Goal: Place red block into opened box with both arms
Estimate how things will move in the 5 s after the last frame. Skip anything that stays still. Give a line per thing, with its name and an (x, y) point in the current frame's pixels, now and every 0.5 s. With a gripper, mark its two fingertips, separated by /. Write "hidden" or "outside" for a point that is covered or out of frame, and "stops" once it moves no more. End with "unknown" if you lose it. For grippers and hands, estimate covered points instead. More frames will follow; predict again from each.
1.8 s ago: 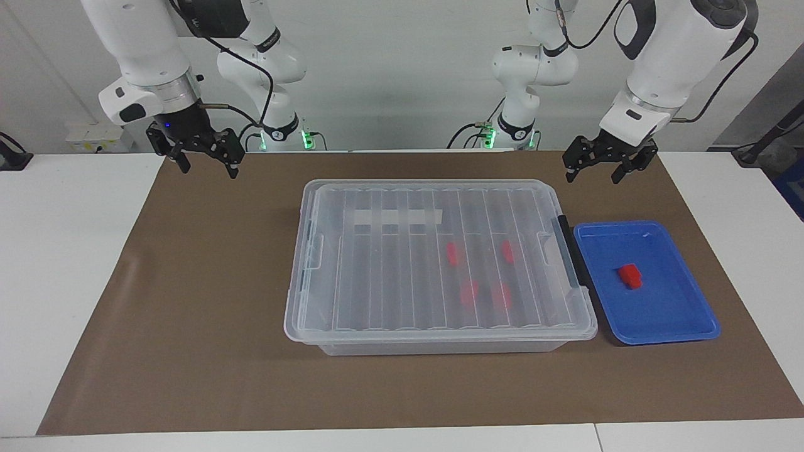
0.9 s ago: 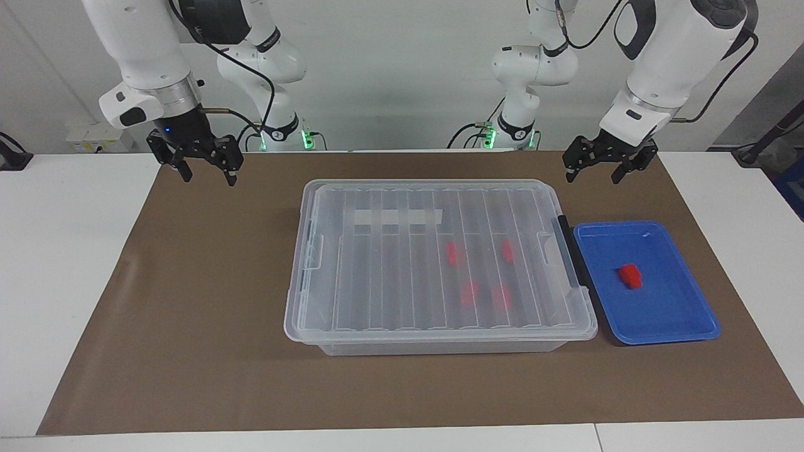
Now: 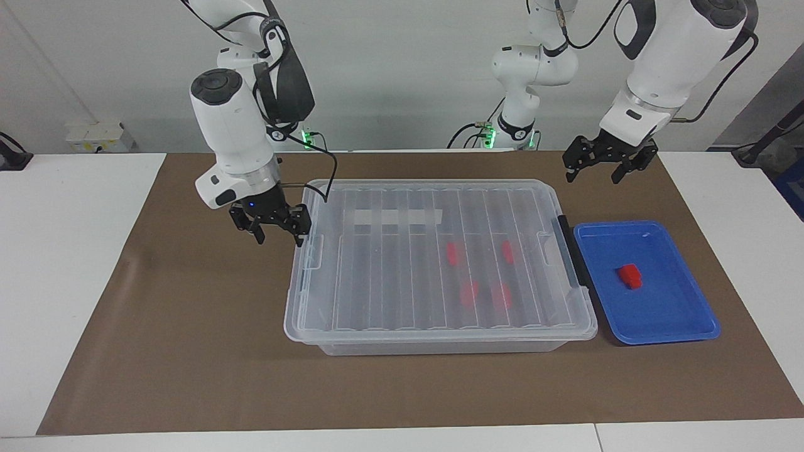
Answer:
clear plastic lid: (435, 257) (435, 257) (431, 257) (422, 257) (384, 256) (347, 256) (325, 255) stops
robot's left gripper: (572, 178)/(615, 179) (572, 178)/(615, 179) (572, 178)/(615, 179) (572, 178)/(615, 179) (572, 178)/(615, 179) (572, 178)/(615, 179) (572, 178)/(615, 179) (572, 178)/(615, 179) (572, 177)/(615, 178) (638, 210)/(680, 209) (615, 245)/(652, 243)
robot's right gripper: (263, 241)/(298, 243) (274, 245)/(306, 247) (274, 246)/(307, 248) (259, 248)/(294, 247) (222, 253)/(259, 247) (186, 256)/(225, 245) (166, 256)/(205, 243) (161, 256)/(200, 243) (159, 254)/(199, 241) (165, 226)/(208, 213) (179, 198)/(224, 199)

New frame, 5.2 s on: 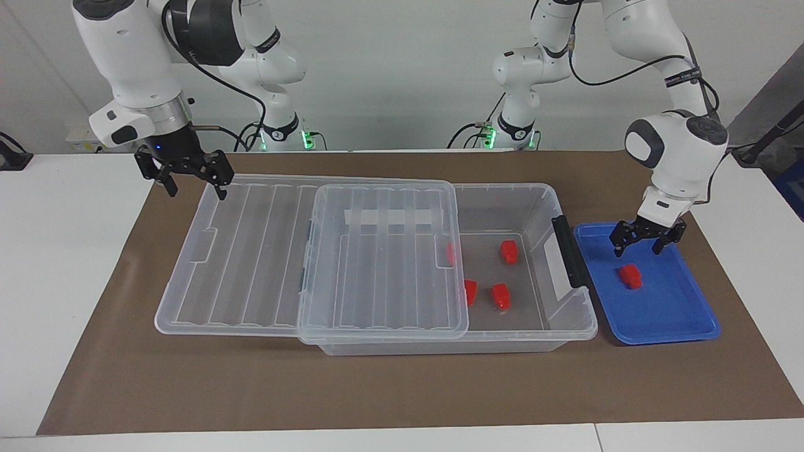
red block: (629, 275) (629, 275) (629, 275) (628, 272) (637, 230) (525, 225) (502, 245) (500, 249) (493, 253) stops
robot's left gripper: (621, 254)/(656, 251) (609, 272)/(642, 269) (611, 277)/(641, 273) (619, 272)/(631, 271) (630, 221)/(641, 218) (504, 224)/(515, 218) (490, 249)/(501, 244) (490, 251)/(501, 246) (485, 255)/(495, 251) (478, 258)/(488, 254) (478, 258)/(489, 254)
robot's right gripper: (176, 193)/(221, 197) (172, 169)/(219, 174) (176, 169)/(222, 175) (180, 172)/(225, 175) (180, 172)/(225, 176) (179, 172)/(225, 176) (179, 172)/(225, 176) (178, 176)/(224, 180) (167, 195)/(206, 199) (165, 224)/(168, 225) (156, 244)/(157, 244)

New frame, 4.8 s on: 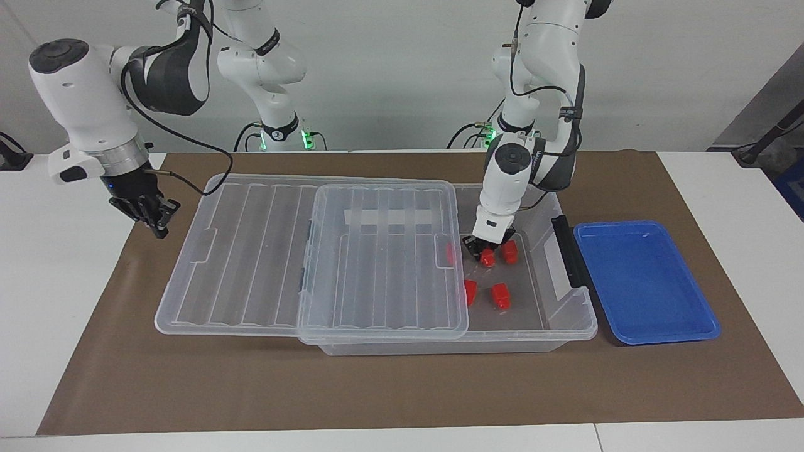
clear plastic lid: (319, 255) (319, 255) (319, 255) (319, 255) (319, 255) (319, 255) (319, 255) (319, 255) (324, 255) (360, 256) (398, 256)
robot's left gripper: (478, 258)/(489, 254) (480, 254)/(492, 250) (483, 251)/(494, 247) (481, 257)/(492, 253) (479, 258)/(494, 253) (475, 259)/(498, 250) (487, 238)/(514, 227) (545, 207)/(581, 195) (620, 184)/(659, 176) (624, 184)/(662, 176) (628, 189)/(666, 180)
robot's right gripper: (161, 235)/(162, 236) (157, 249)/(157, 249) (161, 254)/(161, 254) (162, 254)/(162, 254) (162, 254)/(162, 254) (162, 254)/(162, 254) (162, 254)/(162, 254) (163, 254)/(164, 254) (181, 257)/(182, 257) (223, 258)/(224, 258) (256, 254)/(256, 254)

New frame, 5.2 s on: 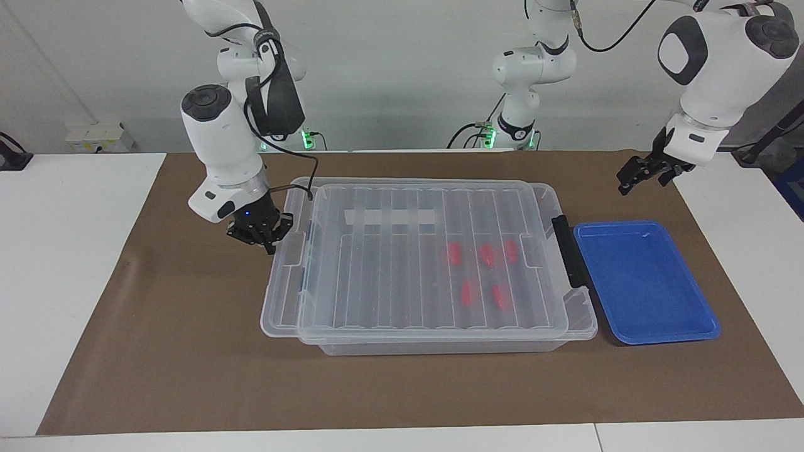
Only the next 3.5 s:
clear plastic lid: (412, 256) (422, 256) (433, 256) stops
robot's left gripper: (626, 191)/(663, 182) (643, 172)/(681, 163) (640, 175)/(678, 166) (632, 176)/(670, 168) (607, 176)/(647, 171) stops
robot's right gripper: (271, 251)/(271, 251) (288, 248)/(289, 248) (294, 246)/(294, 246) (265, 243)/(266, 243) (224, 218)/(244, 220) (182, 173)/(227, 179) (178, 167)/(222, 174) (178, 164)/(222, 172)

